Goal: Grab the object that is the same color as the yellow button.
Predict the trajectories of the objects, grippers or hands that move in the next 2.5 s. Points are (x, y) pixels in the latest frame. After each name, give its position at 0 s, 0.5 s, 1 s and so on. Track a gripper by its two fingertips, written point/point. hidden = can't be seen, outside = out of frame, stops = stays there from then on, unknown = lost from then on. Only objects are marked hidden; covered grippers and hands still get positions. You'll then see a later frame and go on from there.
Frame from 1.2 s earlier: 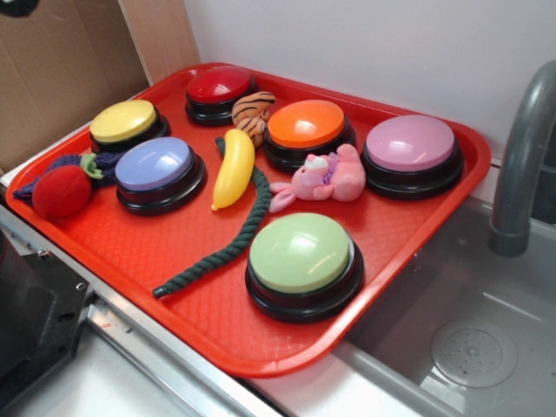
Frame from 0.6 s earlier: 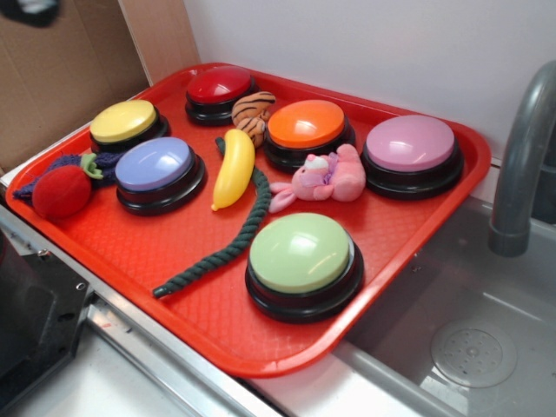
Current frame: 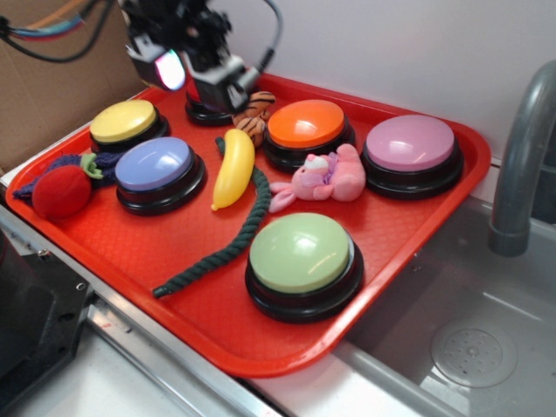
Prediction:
yellow toy banana: (234, 169) (234, 169) (233, 169) (225, 169) (203, 151) (175, 116)
robot's right gripper: (172, 82)/(224, 98) (215, 130)/(267, 146) (229, 145)/(279, 160) (239, 159)/(277, 171) (225, 148)/(258, 161) (180, 99)/(217, 116)

